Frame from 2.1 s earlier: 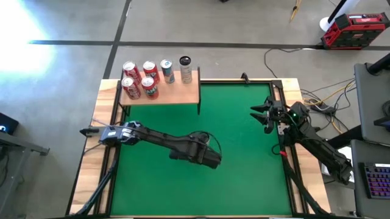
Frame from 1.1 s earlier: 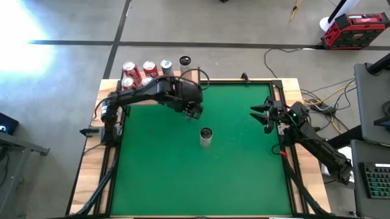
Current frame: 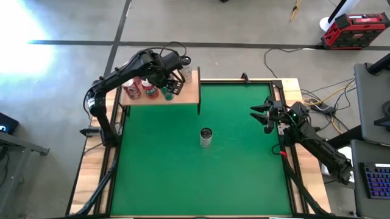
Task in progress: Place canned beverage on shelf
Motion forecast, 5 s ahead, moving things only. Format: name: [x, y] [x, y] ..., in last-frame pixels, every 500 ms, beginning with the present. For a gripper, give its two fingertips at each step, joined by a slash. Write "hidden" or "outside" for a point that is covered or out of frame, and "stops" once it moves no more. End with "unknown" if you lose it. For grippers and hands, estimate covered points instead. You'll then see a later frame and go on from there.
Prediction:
robot's left gripper: [163, 85]/[171, 89] [163, 83]/[171, 87] [163, 84]/[171, 88] [163, 83]/[171, 87] [163, 82]/[171, 86] [161, 82]/[172, 87] [159, 84]/[173, 89] [159, 75]/[174, 80] [165, 80]/[180, 87] [179, 115]/[194, 123] [193, 130]/[208, 137]

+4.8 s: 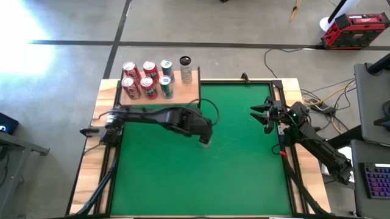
silver can with black lid: [206, 137] [206, 137] [206, 137] hidden hidden hidden hidden hidden [187, 93] [185, 87] [185, 85]
robot's left gripper: [187, 126]/[203, 133] [197, 134]/[212, 141] [199, 134]/[214, 141] [199, 134]/[214, 140] [200, 134]/[211, 138] [198, 135]/[206, 137] [192, 117]/[202, 121] [185, 97]/[195, 102] [181, 87]/[190, 91] [180, 82]/[190, 85] [180, 81]/[190, 84]

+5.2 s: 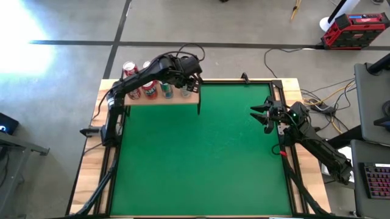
robot's left gripper: [180, 81]/[189, 84] [179, 82]/[189, 85] [179, 81]/[190, 85] [175, 80]/[189, 85] [172, 77]/[185, 81] [165, 76]/[178, 81] [139, 92]/[152, 96] [133, 116]/[144, 119] [152, 113]/[160, 122] [156, 116]/[163, 125] [154, 114]/[159, 123]

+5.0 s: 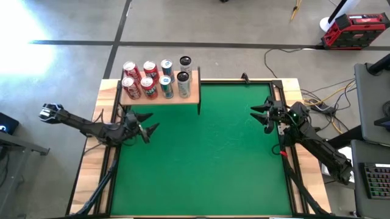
robot's left gripper: [154, 114]/[159, 123] [156, 109]/[163, 118] [162, 102]/[173, 109] [168, 96]/[181, 100] [175, 86]/[188, 92] [176, 81]/[189, 87] [176, 78]/[188, 83] [178, 76]/[189, 81] [179, 77]/[189, 79] [177, 77]/[188, 78] [175, 78]/[186, 78]

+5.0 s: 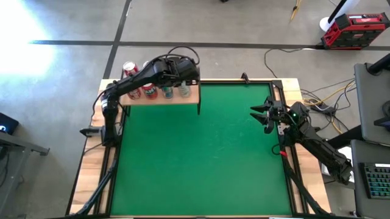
robot's left gripper: [175, 78]/[186, 78] [175, 79]/[186, 79] [174, 80]/[187, 80] [175, 81]/[190, 83] [174, 80]/[189, 85] stops

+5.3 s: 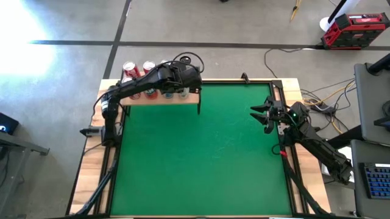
robot's left gripper: [176, 83]/[190, 85] [177, 84]/[191, 84] [177, 84]/[191, 84] [179, 82]/[192, 85] [179, 83]/[192, 84] [178, 81]/[190, 83] [179, 82]/[189, 83] [179, 82]/[188, 82] [177, 83]/[190, 84] [176, 86]/[192, 91] [172, 94]/[186, 102]

